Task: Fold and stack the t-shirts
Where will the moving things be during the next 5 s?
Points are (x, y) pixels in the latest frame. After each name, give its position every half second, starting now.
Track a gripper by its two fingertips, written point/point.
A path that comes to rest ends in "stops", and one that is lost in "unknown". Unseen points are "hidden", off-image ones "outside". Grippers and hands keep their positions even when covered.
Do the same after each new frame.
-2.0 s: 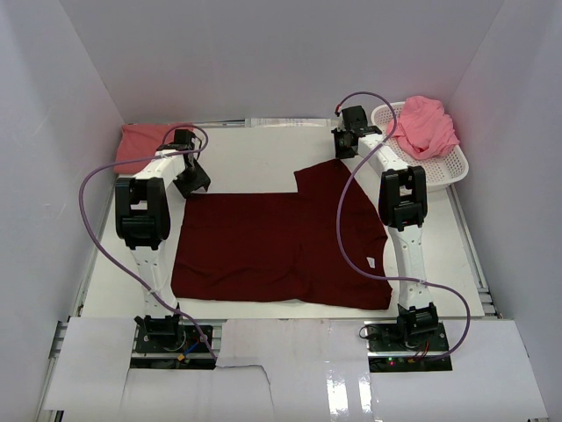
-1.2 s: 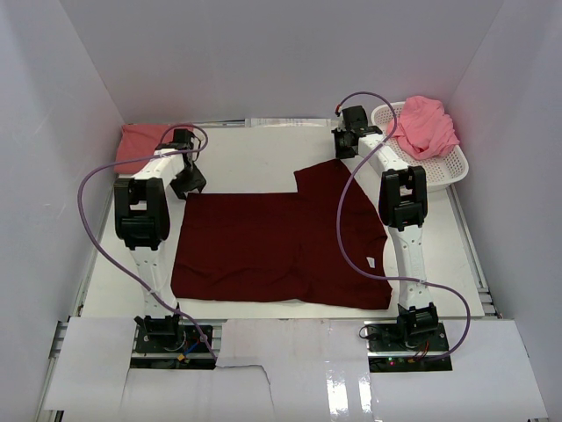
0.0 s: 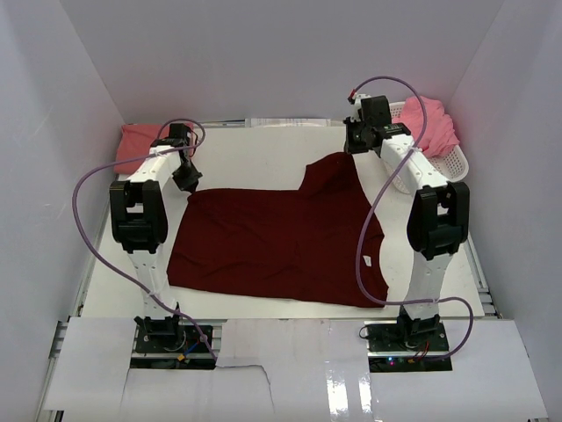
dark red t-shirt: (286, 238) (284, 243) (283, 246) (280, 254) (278, 260) stops
robot's left gripper: (192, 191)/(192, 191) (192, 198)/(192, 198) (189, 192)/(189, 192) (187, 211)/(187, 211) (180, 219)/(180, 219) (179, 232)/(179, 232) (160, 247)/(186, 235) (171, 217)/(196, 205) (178, 221)/(203, 211) stops
robot's right gripper: (345, 149)/(345, 149) (348, 185)/(348, 185) (349, 191)/(349, 191) (358, 210)/(358, 210) (363, 245)/(363, 245) (362, 263)/(362, 263) (354, 288)/(371, 285) (325, 264)/(339, 262) (317, 254)/(329, 252) (319, 255)/(322, 254) (307, 262)/(307, 262)

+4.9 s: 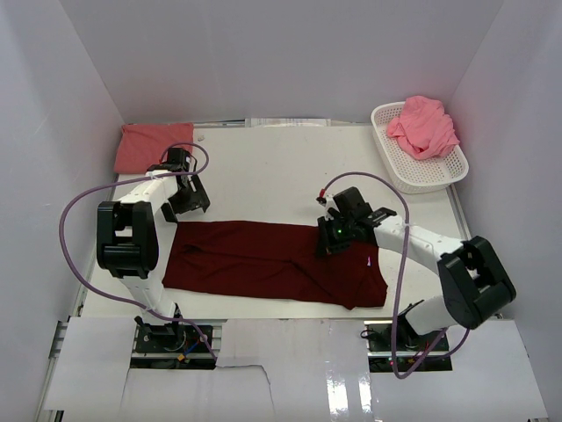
dark red t-shirt: (278, 263) (278, 264) (278, 264) (278, 262) (278, 258) (262, 219) (287, 222) (294, 232) stops
robot's left gripper: (178, 221)/(203, 211) (178, 221)/(203, 211) (204, 219)/(230, 213) (206, 237)/(231, 230) (205, 241)/(229, 232) (211, 244)/(234, 232) (249, 268)/(274, 257) (275, 297)/(302, 288) (274, 262)/(304, 253) (267, 209)/(293, 204) (280, 197)/(305, 193)
robot's right gripper: (315, 254)/(315, 254) (302, 296)/(314, 294) (340, 260)/(340, 260) (354, 282)/(354, 282) (355, 273)/(355, 273) (323, 184)/(323, 184) (321, 158)/(322, 158) (315, 150)/(322, 151) (316, 140)/(328, 141) (315, 193)/(315, 193) (318, 210)/(318, 210)

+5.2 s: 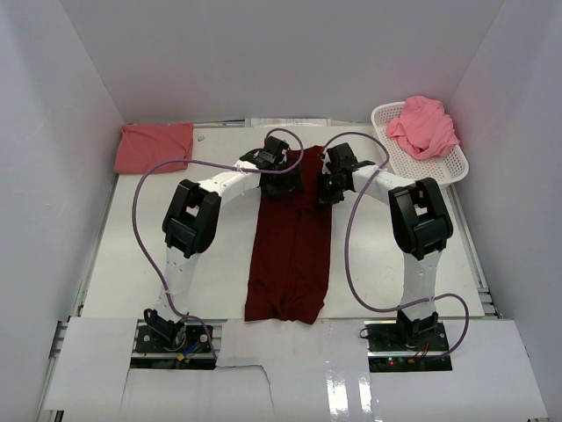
dark red t-shirt: (294, 232) (301, 219) (305, 210) (304, 209) (304, 209) stops
robot's left gripper: (279, 197)/(303, 192) (280, 177)/(302, 169) (278, 171)/(300, 164) (277, 170)/(299, 164) (277, 171)/(299, 165) (277, 171)/(298, 165) (277, 171)/(298, 165) (276, 171)/(298, 165) (276, 169)/(298, 163) (275, 165)/(298, 160) (254, 192)/(280, 184)
robot's right gripper: (316, 205)/(316, 205) (315, 182)/(315, 182) (313, 174)/(319, 174) (312, 201)/(320, 200) (312, 269)/(320, 268) (309, 271)/(318, 270) (303, 272)/(311, 270) (300, 280)/(307, 278) (306, 278)/(306, 278) (308, 286)/(318, 287) (335, 270)/(347, 269)

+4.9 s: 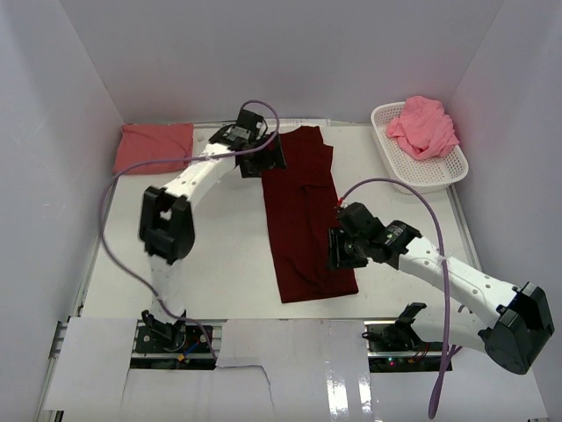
dark red t-shirt: (305, 214) (305, 214) (305, 214) (305, 214) (305, 214) (301, 217) (297, 219) (296, 217) (295, 200) (294, 188) (294, 185)
robot's left gripper: (262, 176)/(287, 169) (258, 294)/(286, 293) (267, 296)/(296, 293) (274, 295)/(292, 293) (283, 297)/(284, 297) (268, 299)/(268, 299) (265, 303)/(265, 303) (258, 289)/(258, 289) (258, 239)/(258, 239) (258, 195)/(258, 195) (261, 182)/(261, 182)
robot's right gripper: (328, 266)/(340, 265) (353, 284)/(363, 284) (351, 287)/(356, 287) (352, 287)/(352, 287) (352, 287)/(352, 287) (350, 289)/(350, 289) (340, 299)/(340, 299) (333, 290)/(333, 290) (323, 247)/(323, 247) (328, 206)/(328, 206) (325, 193)/(325, 193)

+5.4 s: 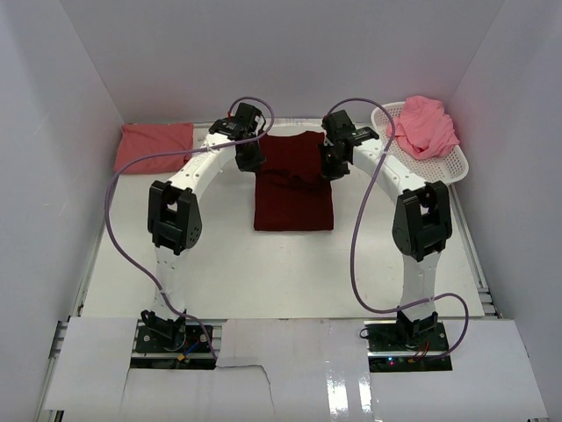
robot's left gripper: (258, 171)/(258, 171) (245, 171)/(269, 163) (238, 190)/(263, 181) (245, 181)/(267, 172) (246, 183)/(265, 176) (248, 177)/(265, 170) (252, 178)/(260, 175) (258, 176)/(258, 176) (260, 172)/(260, 172) (264, 162)/(264, 162) (251, 174)/(273, 165)
robot's right gripper: (325, 180)/(325, 180) (319, 177)/(328, 177) (311, 190)/(319, 191) (312, 174)/(321, 173) (313, 171)/(322, 171) (319, 174)/(319, 174) (320, 174)/(320, 174) (320, 173)/(320, 173) (325, 161)/(325, 161) (330, 168)/(330, 168) (326, 177)/(335, 176)

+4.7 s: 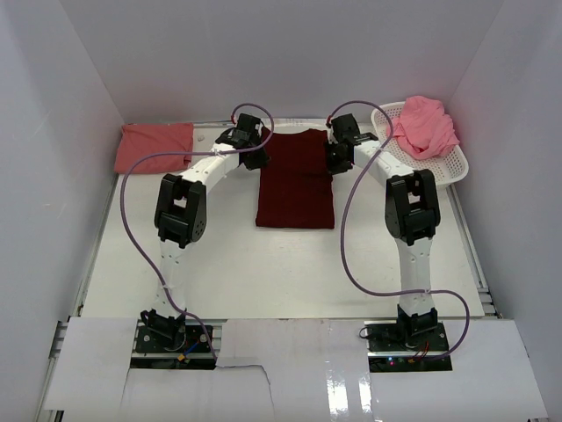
dark red t-shirt: (296, 180) (296, 180) (296, 180) (296, 180) (296, 180) (296, 180) (296, 180) (297, 183) (301, 195) (304, 237) (305, 249)
robot's left gripper: (265, 164)/(265, 164) (238, 179)/(262, 171) (237, 216)/(261, 208) (250, 219)/(271, 212) (252, 226)/(272, 219) (257, 225)/(272, 220) (253, 222)/(262, 219) (262, 220)/(266, 219) (263, 226)/(263, 226) (268, 294)/(268, 294) (275, 264)/(275, 264)
robot's right gripper: (330, 173)/(330, 173) (330, 189)/(341, 188) (330, 230)/(341, 231) (324, 222)/(333, 222) (328, 222)/(328, 222) (328, 222)/(328, 222) (328, 222)/(328, 222) (328, 222)/(328, 222) (332, 235)/(332, 235) (336, 297)/(336, 297) (337, 279)/(337, 279)

